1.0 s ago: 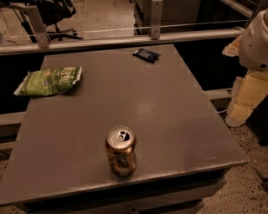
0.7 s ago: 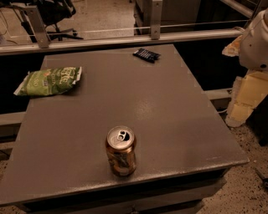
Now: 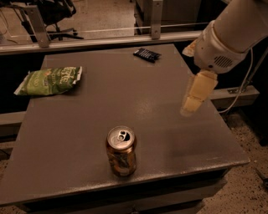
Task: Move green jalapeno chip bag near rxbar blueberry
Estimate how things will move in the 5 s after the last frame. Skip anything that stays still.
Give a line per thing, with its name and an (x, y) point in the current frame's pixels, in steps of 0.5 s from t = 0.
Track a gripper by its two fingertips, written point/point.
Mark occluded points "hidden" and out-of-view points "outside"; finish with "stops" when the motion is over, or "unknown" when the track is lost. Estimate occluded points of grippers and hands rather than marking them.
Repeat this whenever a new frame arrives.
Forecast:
green jalapeno chip bag: (49, 82) (49, 82) (49, 82) (49, 82) (49, 82) (47, 82) (40, 84) (45, 78) (64, 66) (98, 50) (136, 56)
robot gripper with tan fingers: (186, 113)/(184, 52) (146, 102)/(151, 47) (106, 92)/(119, 42) (81, 93)/(98, 48) (65, 93)/(85, 55) (54, 91)/(73, 62) (47, 89)/(60, 71) (57, 79)/(61, 72) (74, 59)/(77, 52) (107, 41)/(111, 34) (145, 46)/(148, 39)

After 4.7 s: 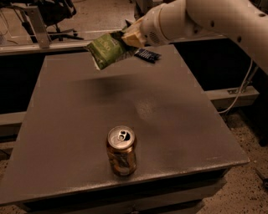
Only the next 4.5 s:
green jalapeno chip bag: (113, 48) (147, 60) (166, 68) (172, 70) (167, 67) (165, 64) (161, 61) stops
robot gripper with tan fingers: (122, 38)/(125, 32) (156, 50)/(159, 43) (175, 57)/(177, 50) (182, 60)/(184, 53) (178, 59)/(180, 52) (175, 56)/(178, 49) (172, 53)/(174, 46) (169, 59)/(173, 45) (173, 67)/(182, 38) (178, 73)/(191, 31)

